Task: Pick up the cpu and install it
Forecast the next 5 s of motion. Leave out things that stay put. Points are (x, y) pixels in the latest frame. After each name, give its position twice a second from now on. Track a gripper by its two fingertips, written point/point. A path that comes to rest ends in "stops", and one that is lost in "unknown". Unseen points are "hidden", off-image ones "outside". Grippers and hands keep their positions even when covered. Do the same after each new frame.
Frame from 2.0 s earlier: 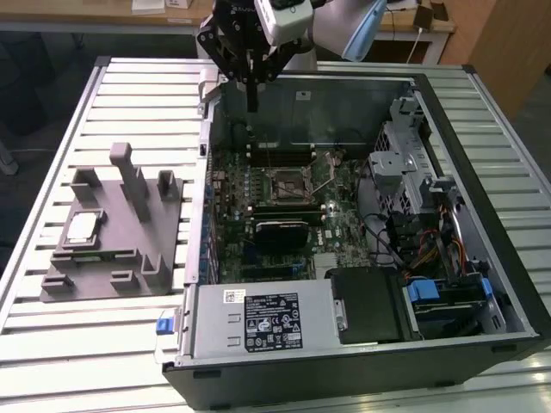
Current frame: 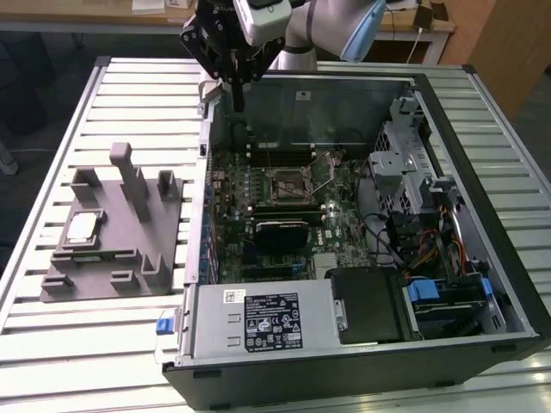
black two-finger robot gripper: (236, 111)/(242, 111) (230, 111)/(236, 111) (224, 111)/(230, 111) (217, 111)/(223, 111) (211, 111)/(217, 111) (204, 111)/(210, 111) (197, 112)/(203, 112) (190, 112)/(196, 112) (183, 113)/(189, 113) (175, 114)/(181, 114) (168, 115)/(174, 115)

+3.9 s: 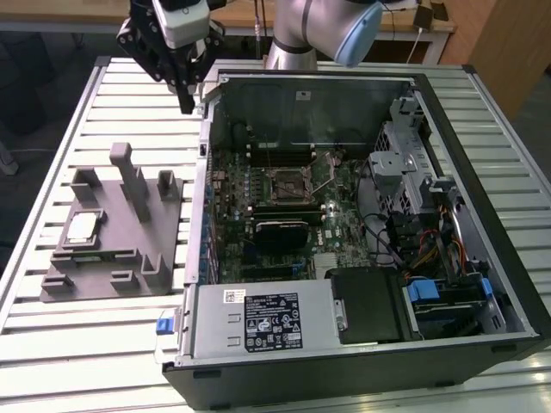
black two-finger robot gripper: (184, 113)/(190, 113) (177, 114)/(183, 114) (170, 115)/(176, 115) (163, 116)/(169, 116) (155, 118)/(162, 118) (148, 120)/(154, 120) (141, 122)/(147, 122) (134, 125)/(140, 125) (127, 128)/(133, 128) (120, 131)/(126, 131) (113, 134)/(119, 134)

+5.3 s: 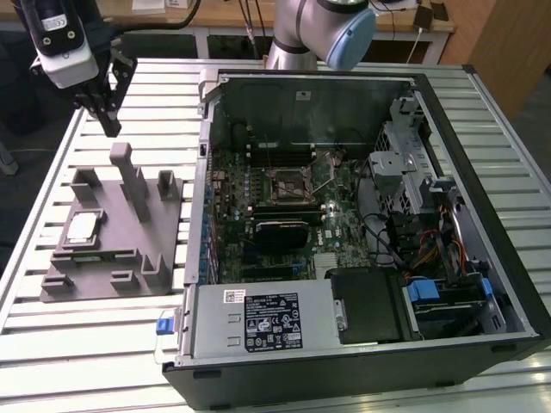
black two-finger robot gripper: (109, 136)/(115, 136) (104, 140)/(110, 140) (98, 143)/(104, 143) (93, 146)/(99, 146) (89, 149)/(95, 149) (86, 153)/(92, 153) (84, 156)/(90, 156) (84, 158)/(90, 158) (83, 161)/(89, 161) (82, 163)/(88, 163) (82, 165)/(88, 165)

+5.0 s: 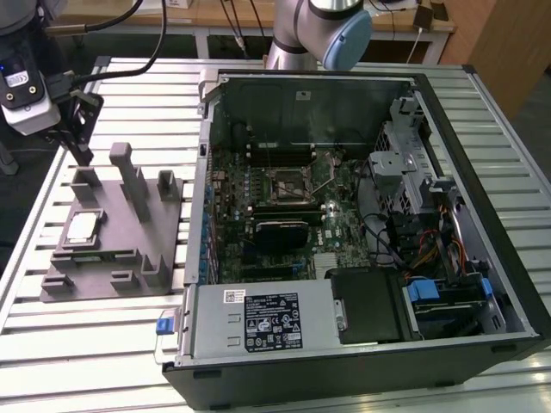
black two-finger robot gripper: (82, 165)/(88, 165) (82, 167)/(88, 167) (83, 169)/(89, 169) (84, 171)/(90, 171) (85, 174)/(91, 174) (86, 177)/(92, 177) (84, 180)/(90, 180) (82, 184)/(88, 184) (79, 188)/(85, 188) (77, 194)/(83, 194) (75, 199)/(81, 199)

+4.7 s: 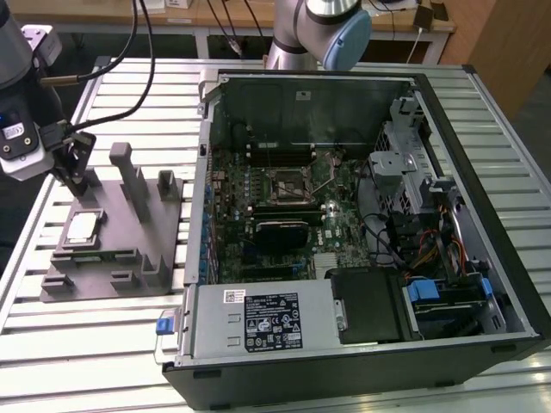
black two-finger robot gripper: (77, 196)/(83, 196) (74, 201)/(80, 201) (73, 206)/(79, 206) (71, 211)/(77, 211) (72, 214)/(78, 214) (72, 218)/(78, 218) (73, 221)/(79, 221) (73, 224)/(79, 224) (74, 226)/(80, 226) stops

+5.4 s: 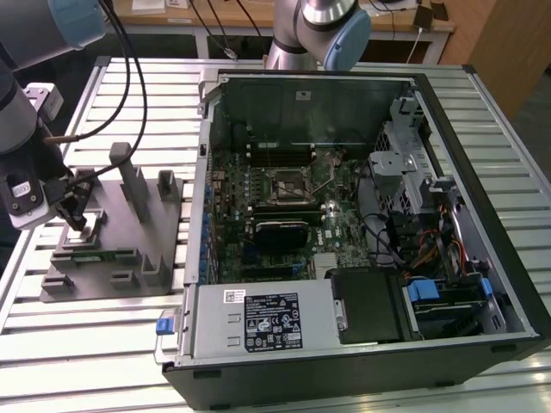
black two-finger robot gripper: (76, 230)/(82, 230) (76, 230)/(82, 230) (76, 230)/(82, 230) (71, 230)/(85, 230) (68, 230)/(88, 229) (65, 230)/(92, 229) stops

